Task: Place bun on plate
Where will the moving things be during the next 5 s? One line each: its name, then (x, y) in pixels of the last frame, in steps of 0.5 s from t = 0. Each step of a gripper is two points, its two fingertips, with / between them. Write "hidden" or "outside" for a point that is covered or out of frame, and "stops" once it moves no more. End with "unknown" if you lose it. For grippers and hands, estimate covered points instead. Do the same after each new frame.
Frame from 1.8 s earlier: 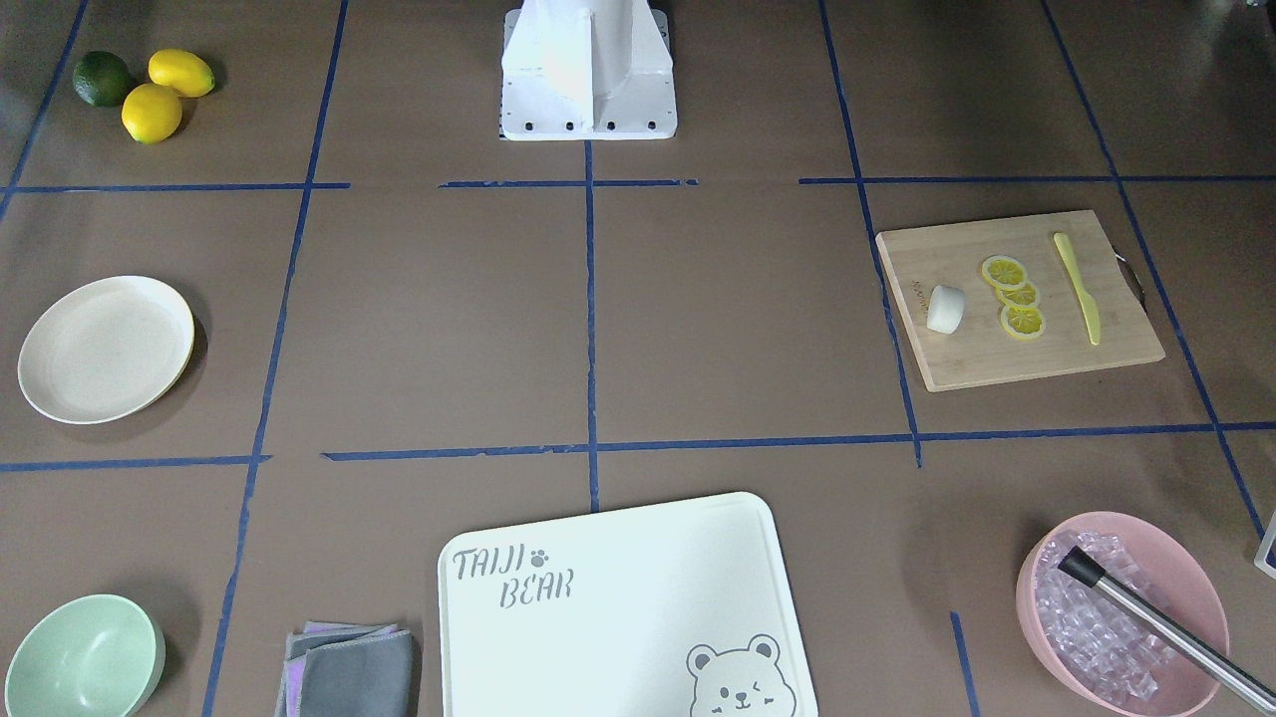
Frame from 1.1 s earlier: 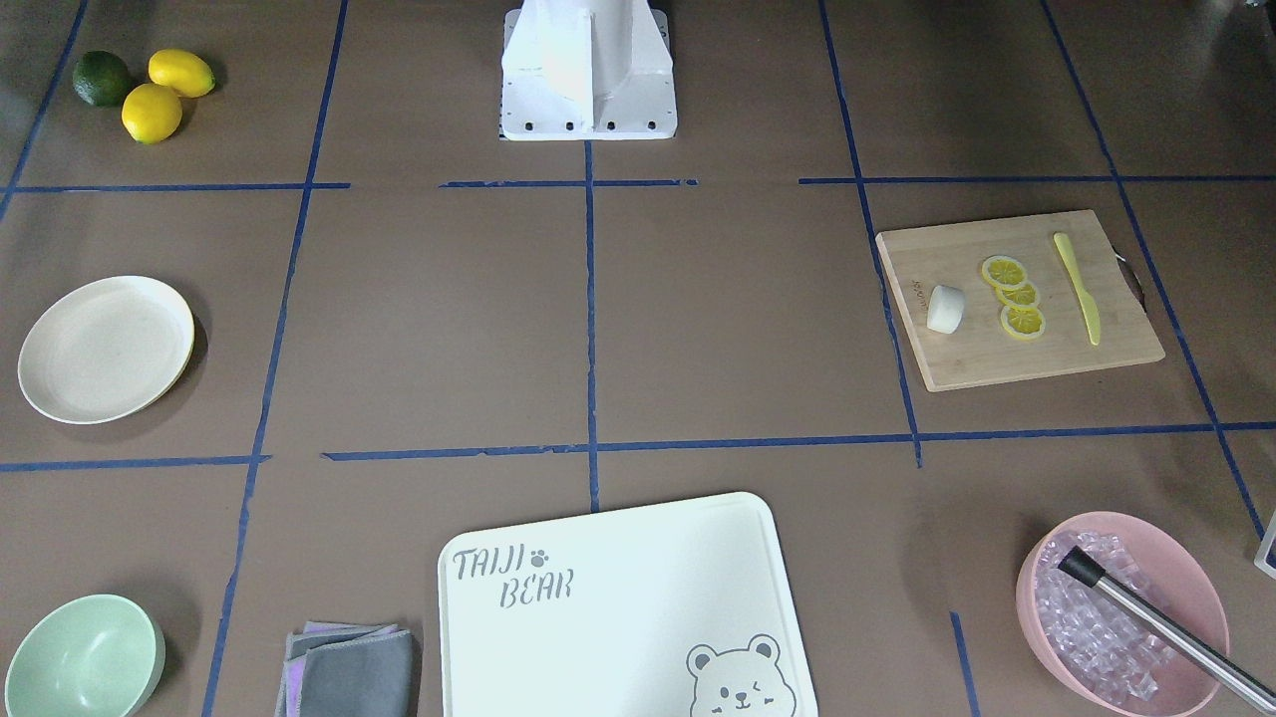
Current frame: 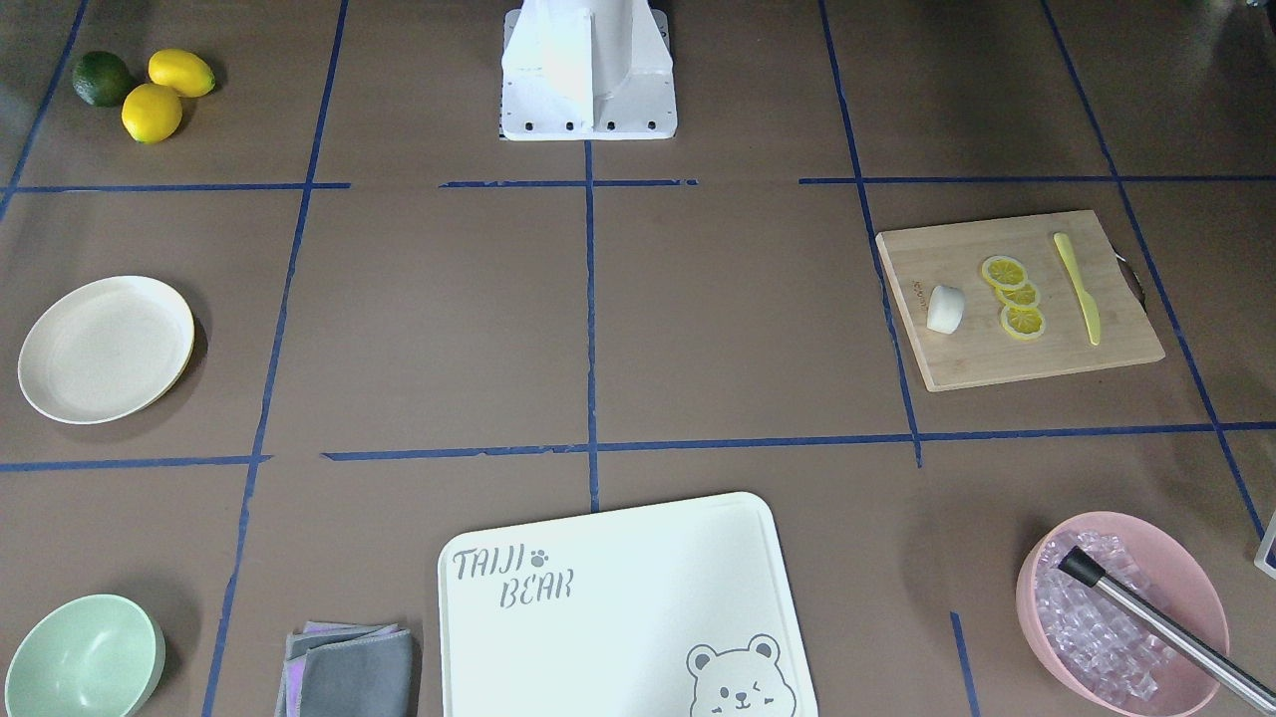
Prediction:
round white plate: (106, 349) (106, 349) (106, 349) (106, 349) (106, 349) (106, 349) (106, 349) (132, 348) (212, 348) (292, 347) (413, 347)
robot's right gripper: outside outside outside (30, 345)/outside (52, 344)/outside (54, 345)/(0, 346) (52, 347)/(16, 348) (46, 348)/(30, 348) (61, 335)/(57, 336) (147, 335)/(144, 335) (338, 339)/(335, 340)

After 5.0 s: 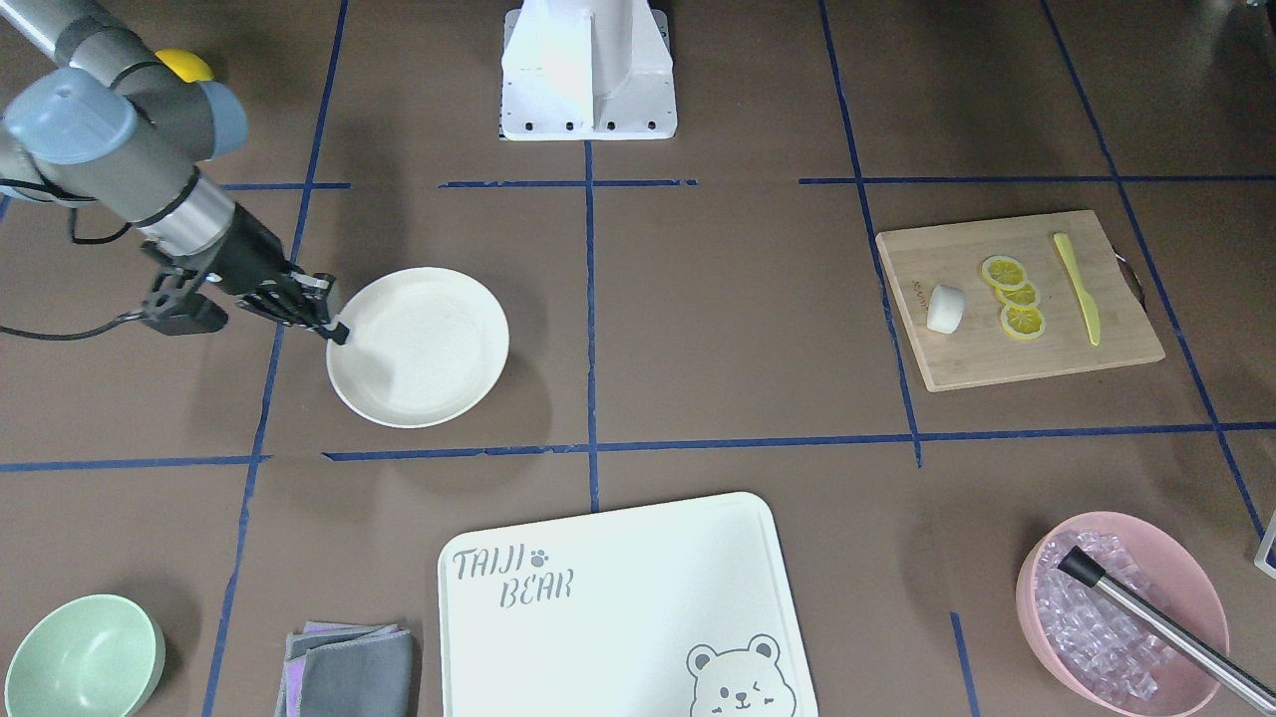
round white plate: (417, 347) (492, 331) (567, 316) (584, 313) stops
robot's left gripper: outside outside outside outside outside (1231, 234)/(1156, 228) (1097, 239)/(1028, 236) (1012, 277)/(947, 277) (988, 304)/(924, 304) (977, 305)/(914, 305) (972, 303)/(912, 302)
robot's right gripper: (341, 339)/(338, 339) (486, 315)/(483, 315) (515, 301)/(513, 301) (527, 300)/(508, 299) (515, 296)/(456, 289) (417, 298)/(339, 291) (280, 303)/(187, 308) (135, 306)/(32, 319) (84, 300)/outside (73, 301)/outside (69, 302)/outside

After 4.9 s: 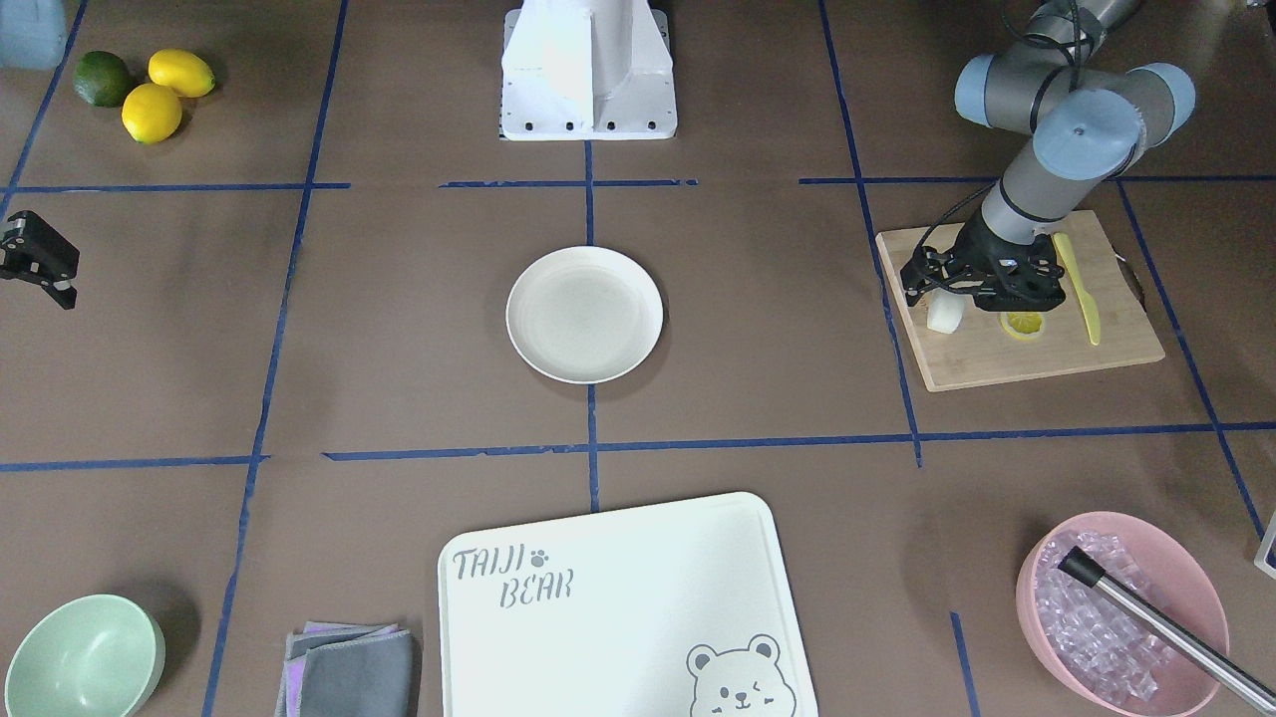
small white bun: (945, 309) (945, 309) (945, 309) (935, 305) (892, 288) (848, 271) (685, 278) (614, 287) (604, 298) (595, 308) (590, 313)
robot's left gripper: (973, 303)/(911, 302) (969, 303)/(916, 303) (956, 305)/(924, 304) (949, 303)/(928, 303) (938, 290)/(918, 289) (855, 263)/(834, 266) (679, 260)/(659, 264) (600, 291)/(579, 296) (597, 305)/(577, 309) (598, 302)/(574, 307) (608, 300)/(569, 307)
robot's right gripper: (69, 301)/outside (68, 302)/outside (67, 302)/outside (67, 302)/outside (62, 301)/outside (21, 291)/outside outside outside outside stops

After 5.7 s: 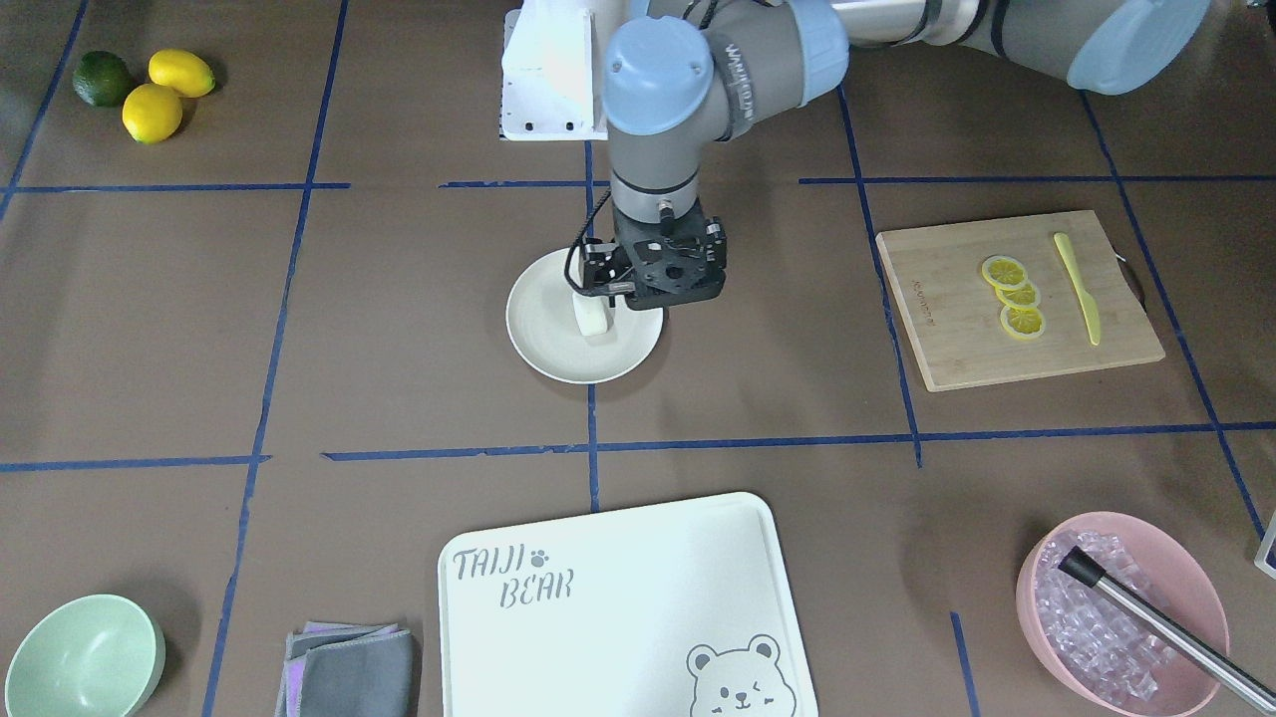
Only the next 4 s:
robot's left gripper: (687, 290)/(612, 302) (871, 274)/(786, 280) (1106, 275)/(1013, 270) outside/(1238, 240) outside outside outside outside outside

